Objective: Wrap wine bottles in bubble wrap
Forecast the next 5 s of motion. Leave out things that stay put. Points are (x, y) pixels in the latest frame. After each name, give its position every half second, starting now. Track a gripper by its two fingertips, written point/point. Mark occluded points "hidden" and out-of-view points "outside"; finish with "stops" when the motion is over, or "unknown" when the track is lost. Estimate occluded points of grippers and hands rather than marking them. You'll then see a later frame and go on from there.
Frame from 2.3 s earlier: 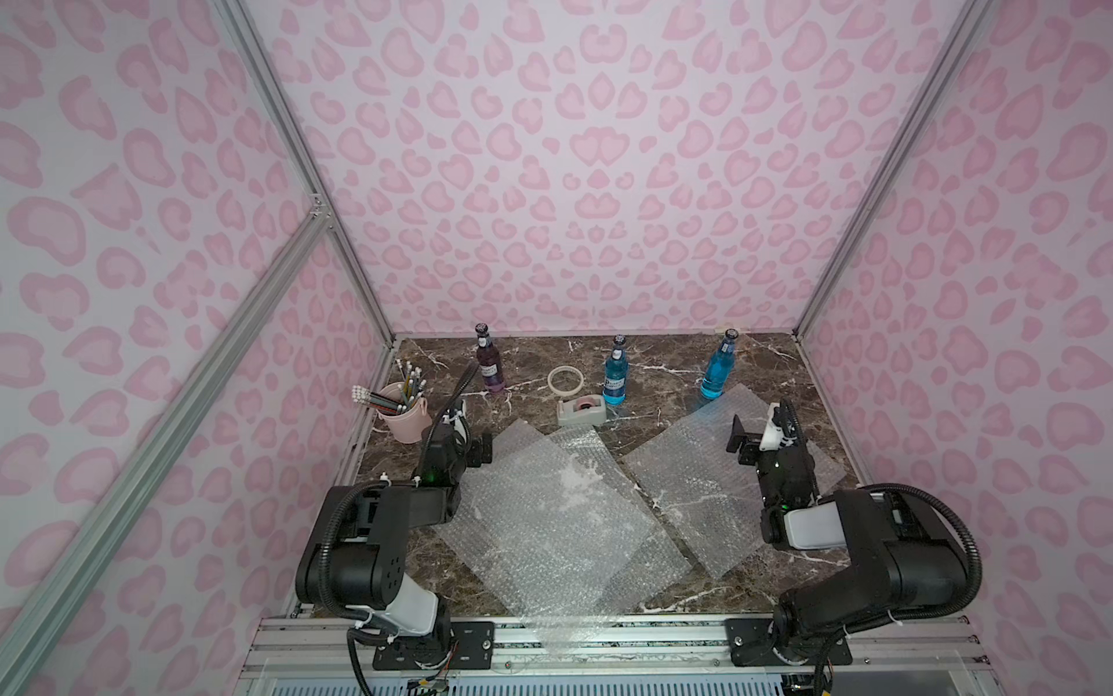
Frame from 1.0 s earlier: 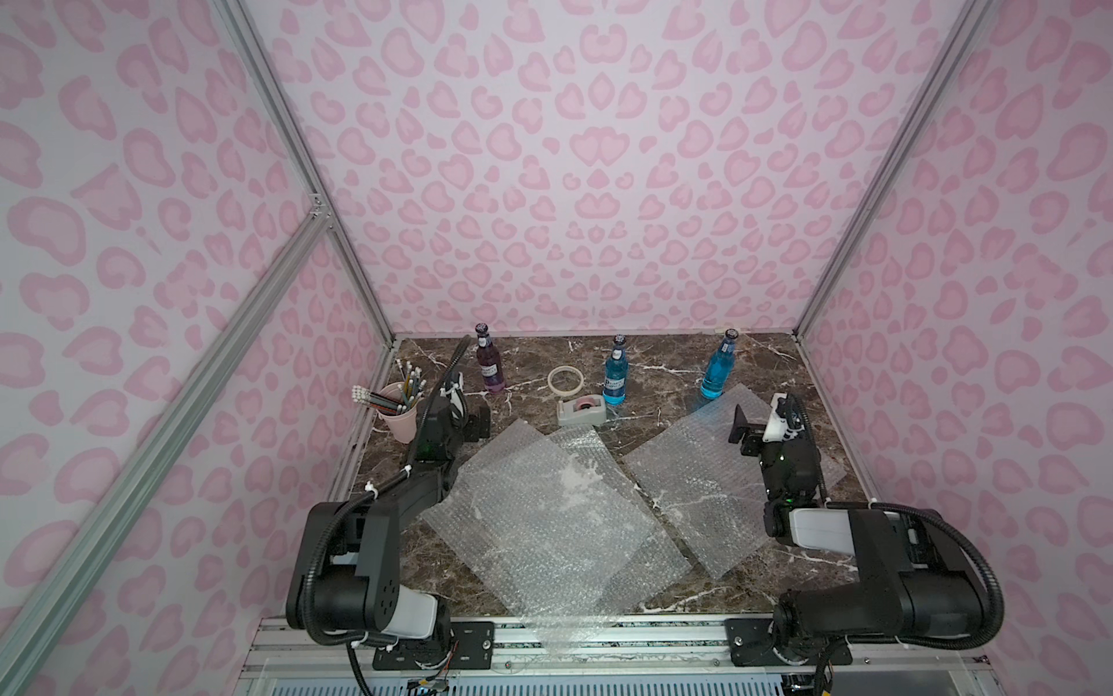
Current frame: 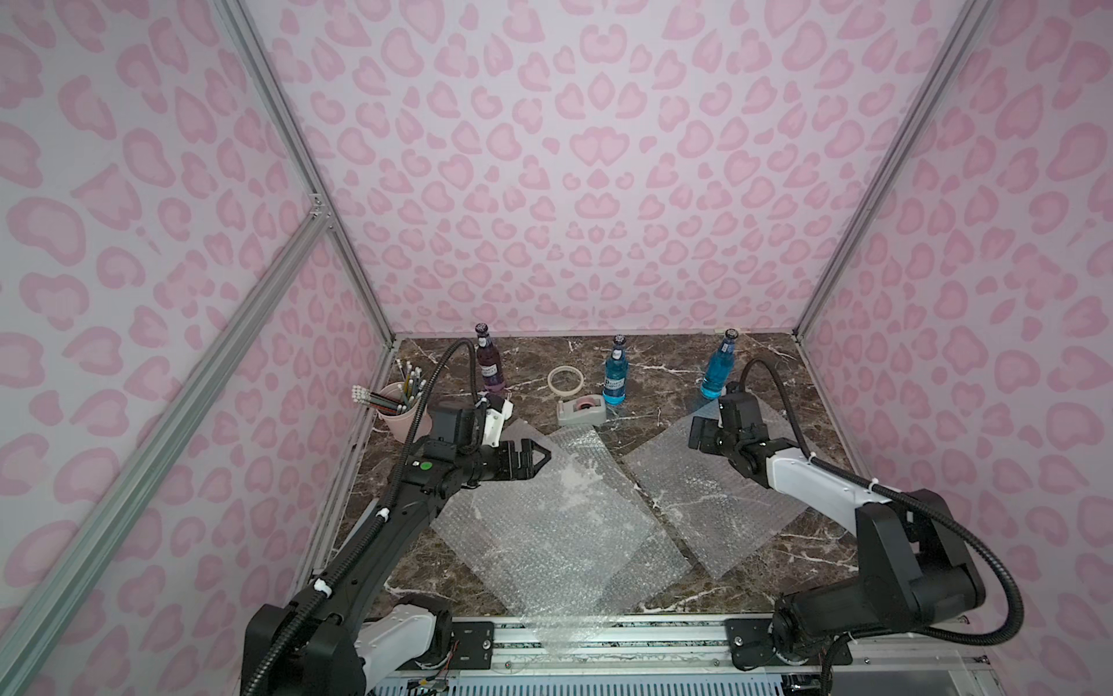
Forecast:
clear bubble wrap sheet: (729, 477) (729, 477) (720, 478) (677, 488) (633, 497) (605, 501) (596, 505) stops
robot's left gripper: (516, 458)/(550, 456) (541, 463)/(570, 460) (541, 463)/(570, 461) (526, 450)/(558, 446) (480, 446)/(517, 438) (479, 461)/(515, 450) (484, 457)/(519, 445) (504, 463)/(539, 453) (518, 467)/(553, 456) stops
robot's right gripper: (693, 428)/(733, 434) (680, 425)/(711, 427) (687, 429)/(694, 429) (663, 410)/(663, 409) (571, 466)/(571, 466) (541, 491)/(543, 488) (535, 474)/(548, 454) (604, 406)/(627, 388) (603, 366)/(627, 351) (602, 354)/(616, 345) (615, 346)/(623, 340)

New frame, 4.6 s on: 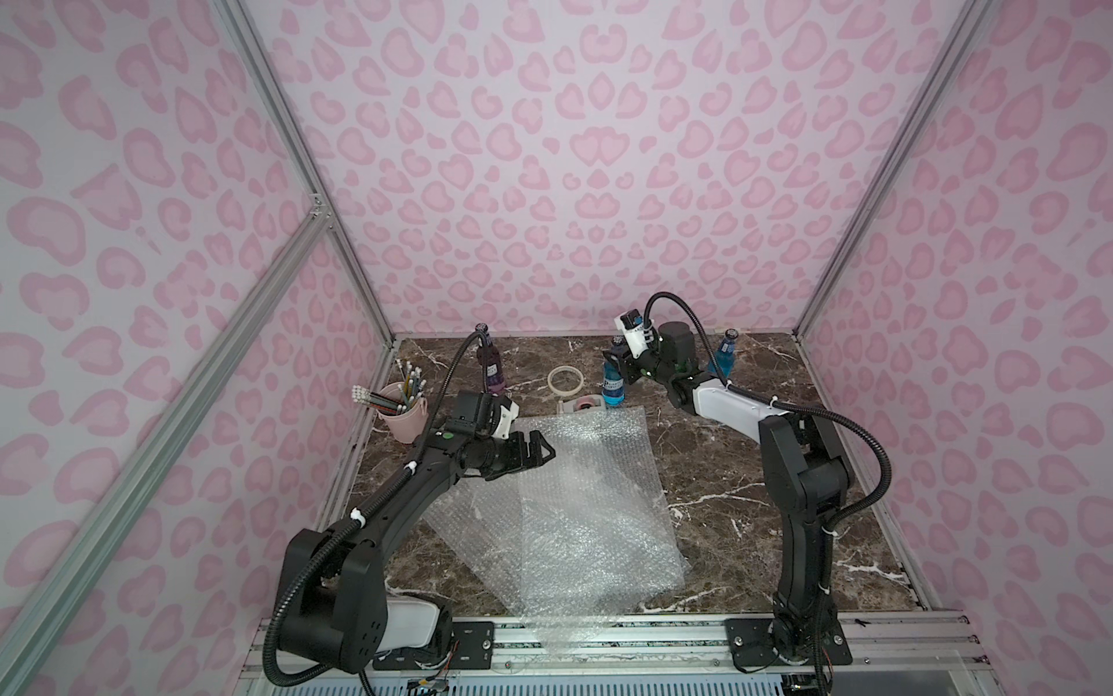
blue glass bottle with label: (614, 374) (627, 385) (643, 438) (640, 479) (610, 511) (596, 527) hidden hidden (610, 531) (601, 533) (591, 532)
robot's left gripper: (519, 465)/(554, 454) (520, 460)/(555, 449) (522, 462)/(556, 451) (522, 467)/(557, 457) (511, 470)/(548, 461) (491, 478)/(531, 468) (493, 478)/(533, 468) (494, 469)/(534, 460) (493, 472)/(532, 463) (474, 494)/(516, 480) (465, 558)/(508, 534)
robot's right gripper: (603, 352)/(612, 346) (624, 335)/(633, 329) (631, 401)/(639, 391) (620, 471)/(626, 459) (563, 504)/(567, 490) (552, 522)/(554, 508) (594, 488)/(598, 474) (623, 500)/(629, 485) (595, 514)/(599, 499) (553, 533)/(554, 519) (563, 532)/(566, 509)

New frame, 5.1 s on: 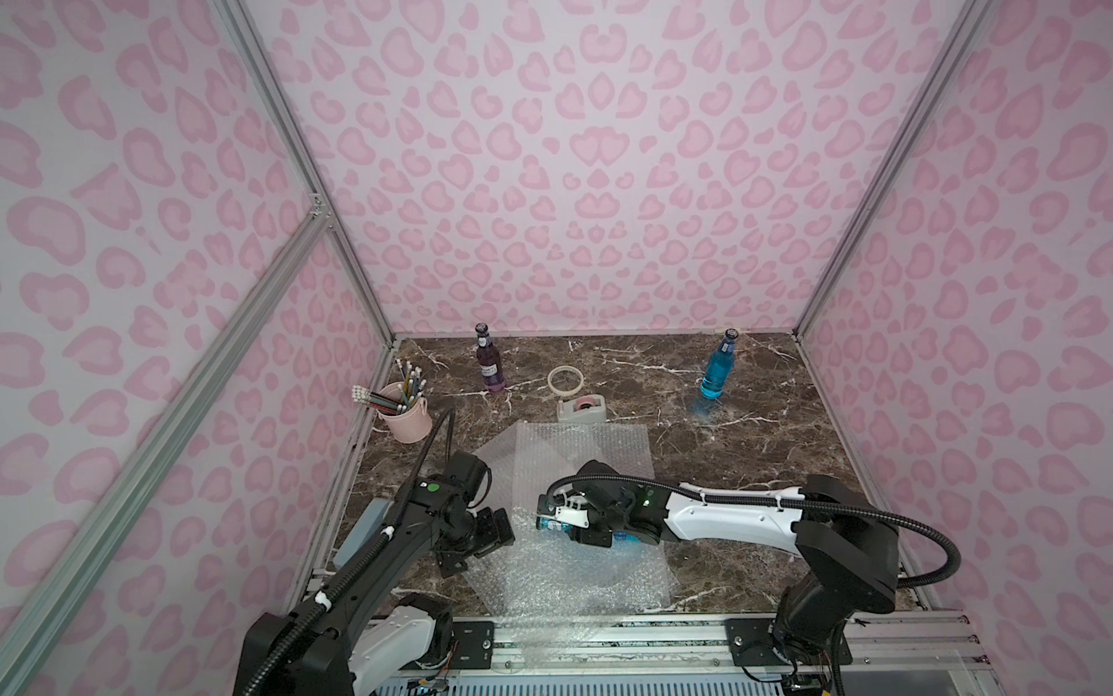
clear bubble wrap sheet: (588, 519) (589, 518) (590, 517) (590, 517) (590, 514) (590, 509) (588, 493) (588, 488) stops
robot's left gripper: (468, 567)/(510, 543) (493, 581)/(526, 564) (515, 567)/(530, 558) (526, 546)/(527, 546) (518, 526)/(518, 525) (526, 503)/(526, 502) (526, 497)/(527, 496) (521, 498)/(534, 485) (501, 472)/(533, 473) (551, 508)/(563, 540) (581, 507)/(585, 542)
robot's right gripper: (569, 531)/(571, 506) (586, 530)/(590, 506) (585, 529)/(589, 505) (577, 527)/(581, 503) (589, 535)/(594, 502) (594, 577)/(597, 531) (602, 531)/(608, 505) (613, 500)/(615, 493) (612, 495)/(615, 484) (614, 497)/(618, 484) (618, 497)/(625, 480)

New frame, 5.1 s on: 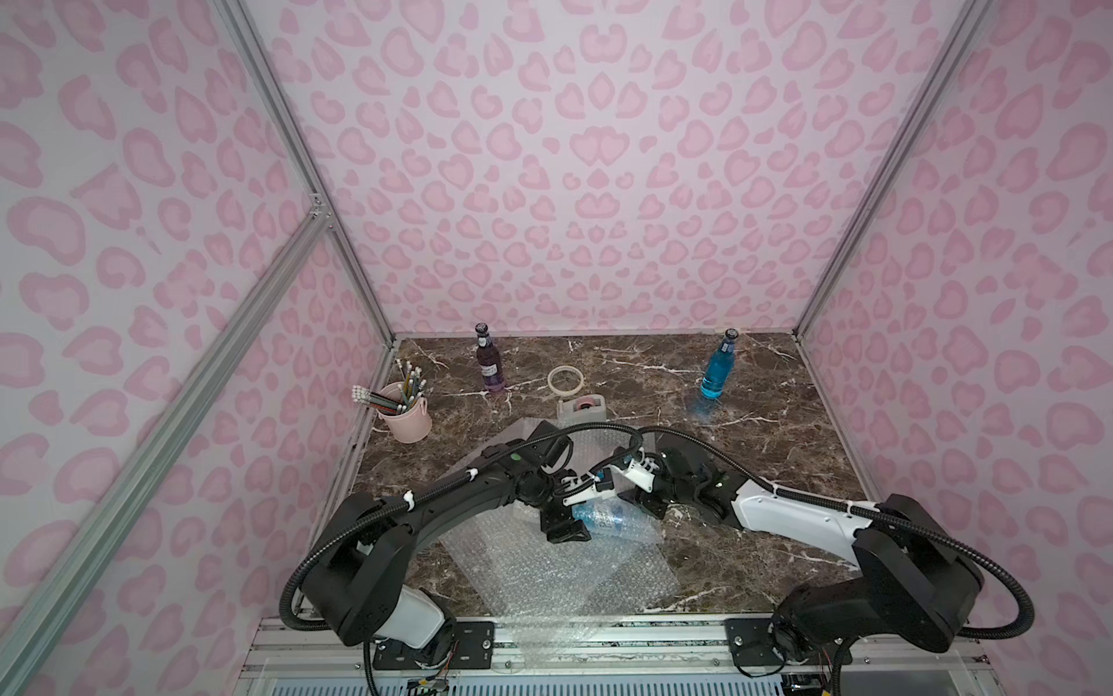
robot's left gripper: (584, 504)/(589, 539) (588, 500)/(592, 531) (587, 501)/(592, 530) (586, 502)/(591, 531) (584, 502)/(588, 531) (582, 506)/(586, 533) (582, 508)/(585, 533) (581, 506)/(585, 533) (558, 481)/(566, 513) (545, 467)/(556, 501) (527, 487)/(539, 526)
robot's right gripper: (620, 495)/(627, 477) (636, 498)/(649, 470) (645, 557)/(652, 518) (645, 507)/(661, 480) (647, 508)/(661, 483) (648, 505)/(663, 473) (620, 543)/(624, 506) (609, 535)/(611, 500) (592, 526)/(592, 494) (609, 538)/(608, 505) (596, 536)/(593, 504)

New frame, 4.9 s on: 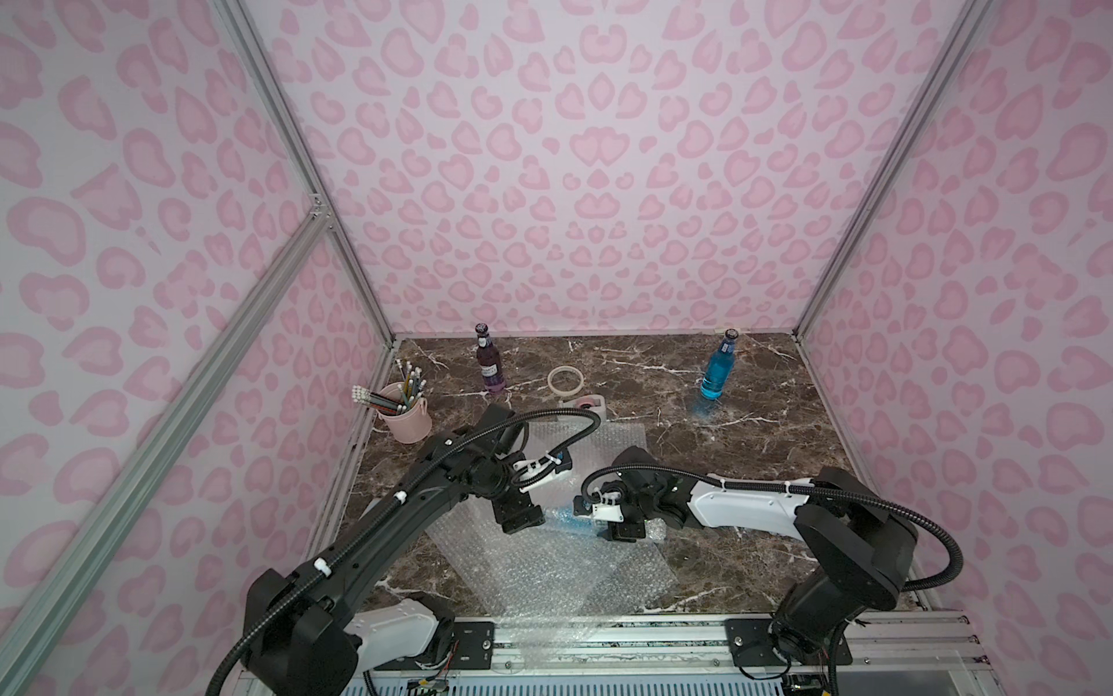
clear bubble wrap sheet: (539, 524) (539, 524) (539, 524) (539, 524) (539, 524) (536, 524) (530, 525) (530, 525) (530, 526) (527, 532) (520, 541)
clear bubble wrap sheet: (572, 529) (572, 529) (572, 529) (572, 529) (572, 529) (570, 531) (567, 534) (565, 534) (565, 534) (562, 539) (555, 544)
robot's left gripper: (531, 484)/(542, 522) (523, 499)/(535, 539) (532, 491)/(544, 524) (531, 484)/(544, 517) (532, 483)/(545, 518) (522, 503)/(530, 542) (547, 504)/(545, 543) (579, 495)/(571, 530) (588, 494)/(581, 516) (599, 494)/(591, 519) (574, 501)/(573, 527)
robot's right gripper: (598, 535)/(596, 504) (593, 524)/(591, 489) (610, 530)/(610, 491) (614, 542)/(614, 504) (605, 536)/(605, 502) (597, 530)/(597, 507) (598, 532)/(598, 512) (595, 530)/(596, 513) (596, 530)/(597, 512) (613, 522)/(619, 495) (637, 508)/(646, 476)

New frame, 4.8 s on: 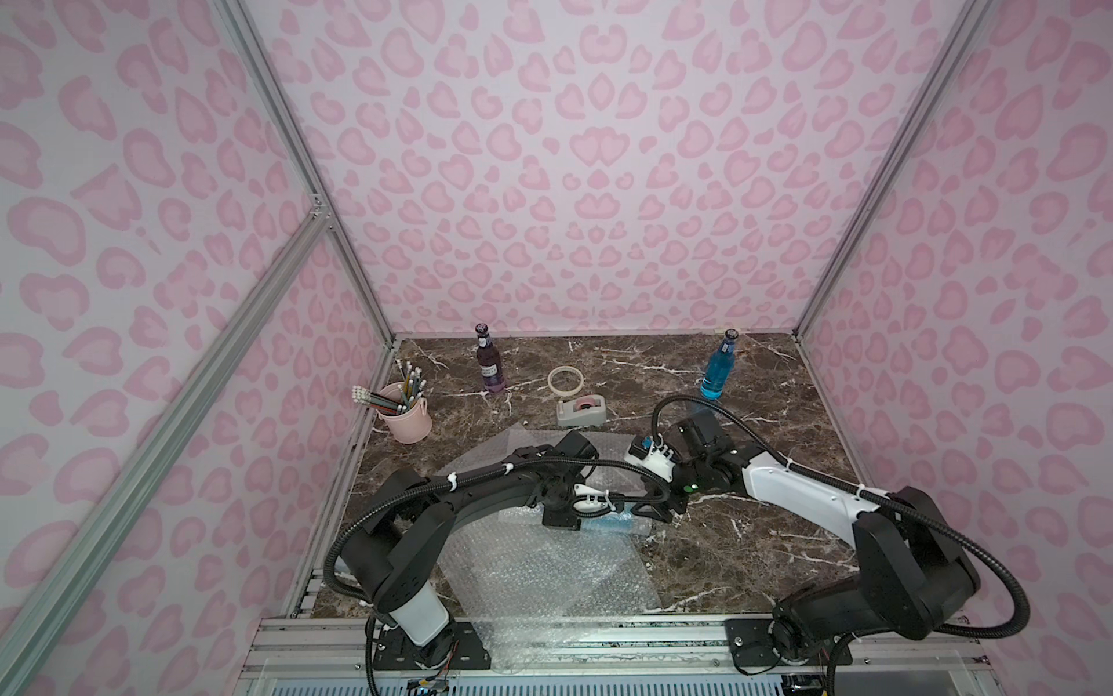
blue glass bottle with label: (586, 519) (581, 517) (577, 515) (574, 515) (572, 516) (569, 520) (560, 517) stops
clear bubble wrap sheet: (583, 491) (574, 492) (567, 492) stops
clear bubble wrap sheet: (556, 543) (553, 545) (549, 546) (548, 546) (547, 546) (544, 548) (539, 550) stops
robot's left gripper: (579, 500)/(576, 526) (565, 506)/(567, 531) (570, 513)/(574, 535) (569, 514)/(573, 536) (570, 504)/(575, 534) (549, 495)/(556, 536) (523, 511)/(531, 556) (560, 502)/(555, 542) (569, 493)/(562, 526) stops
robot's right gripper: (633, 511)/(642, 481) (633, 536)/(641, 493) (608, 538)/(613, 495) (595, 530)/(595, 495) (597, 526)/(596, 503) (597, 535)/(597, 511) (588, 531)/(589, 510) (584, 529)/(586, 513) (584, 531)/(585, 516) (588, 527)/(592, 500) (624, 506)/(633, 477)

